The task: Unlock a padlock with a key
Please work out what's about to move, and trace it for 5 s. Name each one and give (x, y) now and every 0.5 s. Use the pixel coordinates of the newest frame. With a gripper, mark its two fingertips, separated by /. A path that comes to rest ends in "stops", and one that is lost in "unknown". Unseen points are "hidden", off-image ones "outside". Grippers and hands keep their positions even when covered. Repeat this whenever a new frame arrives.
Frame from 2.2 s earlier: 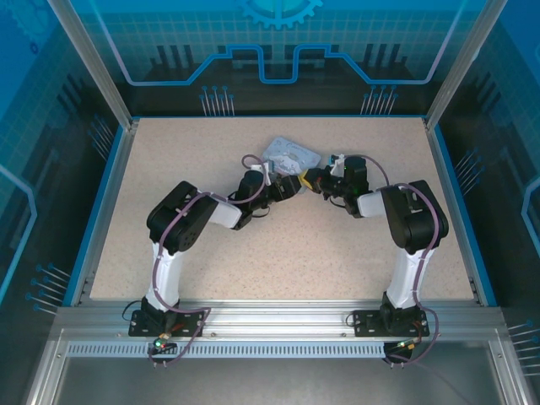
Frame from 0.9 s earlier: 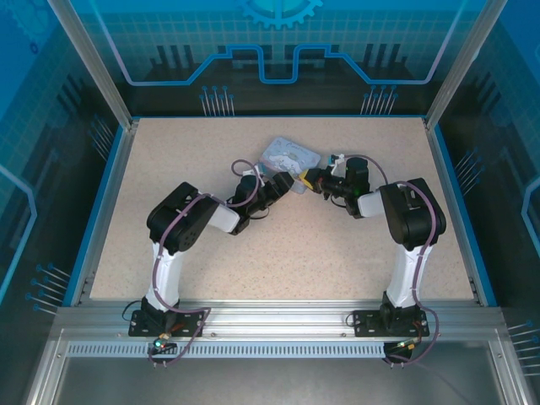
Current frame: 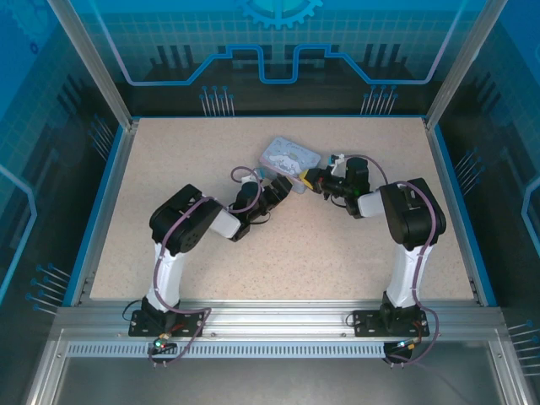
light blue tin box: (289, 165) (289, 165) (289, 165) (293, 167) (297, 173) (297, 173) (297, 173) (298, 172) (300, 170) stops
small blue padlock: (278, 181) (276, 180) (282, 183) (279, 183) (298, 194) (298, 194) (298, 194) (298, 194) (300, 191) stops
small metal key: (297, 175) (298, 174) (316, 162) (334, 168) (337, 165) (319, 162) (313, 162) stops
robot's left gripper: (279, 186)/(288, 178) (258, 165)/(276, 154) (250, 132)/(270, 123) (262, 165)/(281, 156) (268, 192)/(285, 183) (278, 194)/(299, 193) (284, 192)/(306, 198) (283, 191)/(306, 199) (295, 188)/(318, 195) (297, 186)/(320, 189) (300, 186)/(319, 185)
robot's right gripper: (303, 174)/(303, 174) (303, 171)/(303, 171) (321, 160)/(321, 160) (339, 166)/(339, 166) (343, 163)/(343, 163) (322, 157)/(322, 157) (317, 159)/(317, 159) stops

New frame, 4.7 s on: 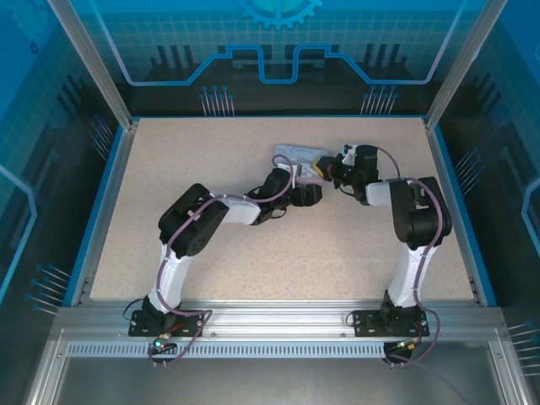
light blue tin box: (301, 169) (300, 169) (300, 169) (300, 169) (300, 168) (300, 168) (300, 168) (290, 176) (291, 180) (292, 183) (291, 185)
small blue padlock: (300, 189) (298, 189) (298, 189) (298, 188) (297, 188) (297, 187) (297, 187) (284, 193) (286, 195) stops
small metal key: (310, 164) (310, 164) (309, 163) (309, 163) (309, 163) (309, 163) (309, 163) (303, 147) (305, 175) (306, 204) (305, 216)
robot's left gripper: (299, 185)/(320, 186) (300, 187)/(316, 184) (298, 187)/(311, 184) (296, 188)/(307, 184) (296, 188)/(303, 185) (297, 187)/(301, 186) (299, 186)/(301, 186) (288, 195)/(290, 194) (272, 205)/(274, 204) (285, 201)/(286, 200) (285, 197)/(286, 196)
robot's right gripper: (315, 161)/(315, 161) (315, 161)/(315, 161) (314, 161)/(314, 161) (314, 161)/(314, 161) (314, 161)/(314, 161) (314, 161)/(314, 161) (314, 160)/(314, 160) (309, 144)/(309, 144) (301, 185)/(301, 185) (311, 210)/(311, 210) (310, 214)/(310, 214)

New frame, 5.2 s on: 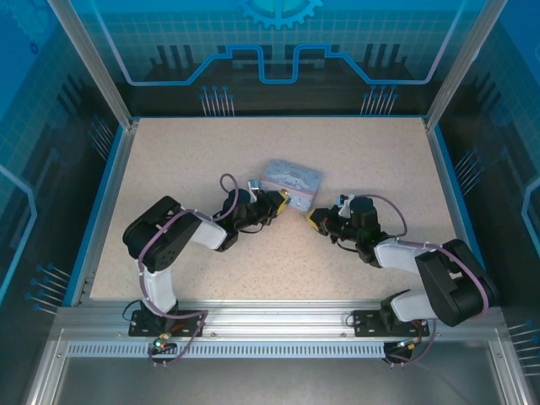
small metal key: (304, 213) (302, 207) (300, 204) (299, 203) (298, 202) (296, 200) (296, 199) stops
robot's right gripper: (309, 212)/(309, 212) (308, 203)/(308, 203) (304, 202)/(304, 202) (304, 200)/(304, 200) (305, 200)/(305, 200) (303, 199)/(303, 199) (301, 198)/(301, 198) (299, 196)/(299, 196) stops

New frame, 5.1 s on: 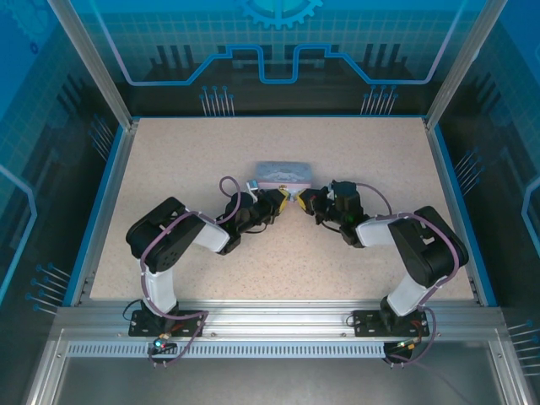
robot's right gripper: (299, 192)/(299, 192) (294, 195)/(294, 195) (293, 195)/(293, 195) (288, 185)/(293, 202) (301, 191)/(314, 206) (295, 196)/(307, 193) (292, 202)/(301, 197) (293, 205)/(301, 199) (293, 207)/(300, 202) stops

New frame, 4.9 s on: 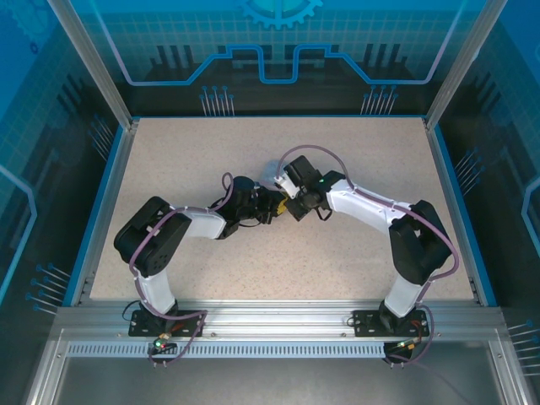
small blue padlock: (286, 198) (284, 207) (284, 213) (286, 217) (285, 213) (282, 202) stops
small metal key: (290, 204) (290, 213) (288, 221) (287, 227) (286, 224) (284, 216) stops
robot's left gripper: (287, 198)/(287, 196) (286, 200)/(287, 198) (275, 220)/(284, 205) (263, 216)/(276, 198) (243, 207)/(261, 191) (240, 208)/(258, 193) (239, 208)/(258, 193) (237, 196)/(260, 185) (237, 173)/(261, 162) (237, 166)/(262, 155) (235, 166)/(259, 154)
robot's right gripper: (295, 201)/(295, 201) (289, 209)/(303, 202) (289, 213)/(307, 214) (286, 211)/(303, 218) (285, 202)/(301, 211) (286, 172)/(301, 183) (298, 188)/(314, 197) (303, 190)/(319, 198) (298, 196)/(317, 205) (289, 202)/(308, 209) (286, 203)/(300, 209)

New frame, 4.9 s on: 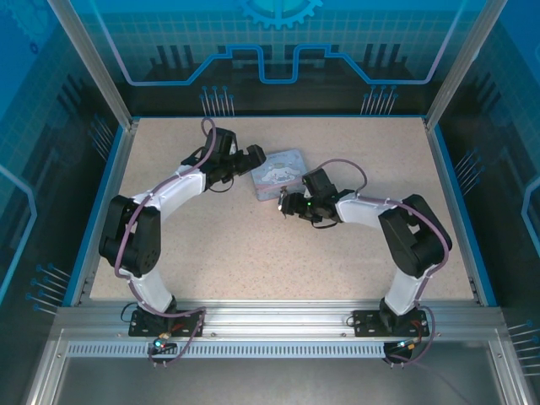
robot's right gripper: (286, 204)/(301, 209) (279, 199)/(293, 204) (278, 200)/(289, 203) (277, 199)/(286, 202) (278, 199)/(286, 201) (281, 200)/(283, 201) (285, 204)/(285, 204) (280, 200)/(294, 204) (274, 199)/(288, 204) (270, 193)/(282, 197) (272, 193)/(280, 196)

